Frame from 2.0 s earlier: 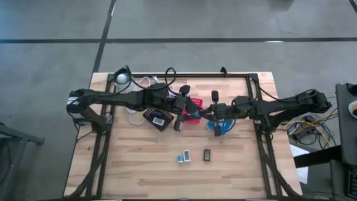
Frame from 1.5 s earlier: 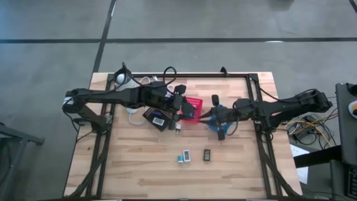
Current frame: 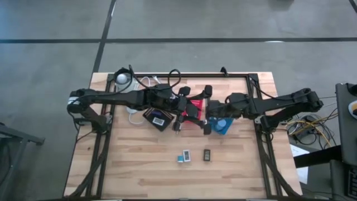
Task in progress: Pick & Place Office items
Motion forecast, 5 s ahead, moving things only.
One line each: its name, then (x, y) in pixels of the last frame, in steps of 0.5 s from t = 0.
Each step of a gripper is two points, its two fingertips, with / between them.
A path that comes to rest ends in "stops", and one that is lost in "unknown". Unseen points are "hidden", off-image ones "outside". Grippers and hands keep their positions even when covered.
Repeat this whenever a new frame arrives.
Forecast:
small bottle with black cap: (192, 111) (192, 111) (195, 109) (197, 108) (199, 106) (201, 106) (204, 106) (218, 107) (232, 108) (242, 109) (235, 114)
robot's left gripper: (197, 106)/(196, 114) (198, 106)/(196, 114) (198, 106)/(196, 114) (197, 101)/(194, 118) (172, 101)/(168, 118) (136, 106)/(135, 111) (135, 115)/(135, 115) (139, 117)/(139, 118) stops
robot's right gripper: (186, 118)/(186, 99) (187, 114)/(187, 102) (187, 112)/(188, 103) (189, 110)/(190, 102) (195, 109)/(195, 100) (197, 108)/(198, 99) (200, 108)/(200, 99) (223, 106)/(222, 97) (243, 102)/(242, 94) (242, 109)/(242, 101) (235, 113)/(235, 106)

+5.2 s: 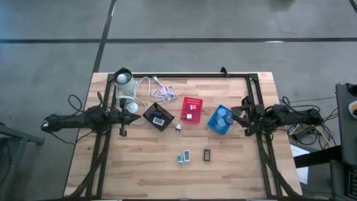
small bottle with black cap: (233, 116) (234, 108) (235, 105) (233, 109) (230, 110) (228, 111) stops
robot's right gripper: (231, 116)/(231, 109) (233, 111)/(233, 104) (232, 104)/(234, 98) (229, 108)/(231, 102) (226, 110)/(228, 105) (224, 109)/(226, 104) (222, 108)/(225, 103) stops

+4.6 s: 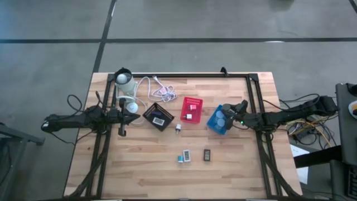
robot's right gripper: (220, 110)/(224, 105) (220, 110)/(224, 106) (223, 106)/(227, 104) (222, 106)/(227, 104) (224, 103)/(229, 101) (223, 104)/(227, 102) (221, 108)/(226, 104) (220, 106)/(227, 102) (221, 104)/(228, 100) (224, 100)/(230, 97) (222, 113)/(222, 108)

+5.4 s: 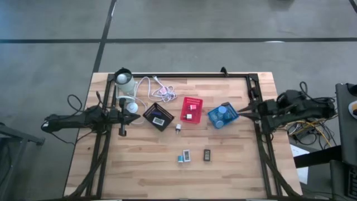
robot's left gripper: (140, 116)/(140, 116) (140, 116)/(140, 116) (140, 116)/(140, 116) (140, 116)/(140, 116) (140, 116)/(140, 116) (137, 112)/(137, 112) (141, 108)/(141, 108) (163, 103)/(163, 106) (183, 134)/(181, 141) (189, 143)/(189, 153) (190, 145)/(189, 160)
robot's right gripper: (237, 114)/(237, 113) (238, 118)/(238, 118) (230, 120)/(230, 119) stops

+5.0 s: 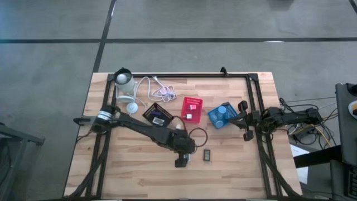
white digital thermometer: (187, 156) hidden hidden hidden hidden (186, 148) (169, 141) (146, 131) (140, 126) stops
robot's left gripper: (190, 145)/(189, 160) (190, 149)/(189, 164) (188, 148)/(189, 163) (188, 148)/(189, 160) (189, 149)/(189, 160) (190, 145)/(189, 157) (168, 128)/(163, 142) (144, 120)/(138, 134) (138, 117)/(134, 131) (142, 120)/(140, 133) (142, 121)/(140, 133)

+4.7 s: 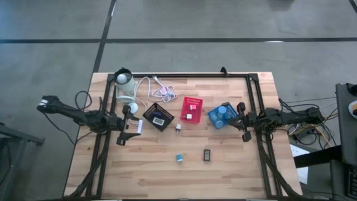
white digital thermometer: (139, 127) (140, 126) (140, 124) (134, 103) (139, 95) (149, 97) hidden hidden hidden hidden hidden
robot's left gripper: (142, 121)/(140, 133) (143, 121)/(141, 133) (142, 119)/(141, 131) (135, 97)/(137, 109) (137, 90)/(142, 101) (142, 88)/(149, 98) (152, 97)/(159, 107) (154, 112)/(161, 119) stops

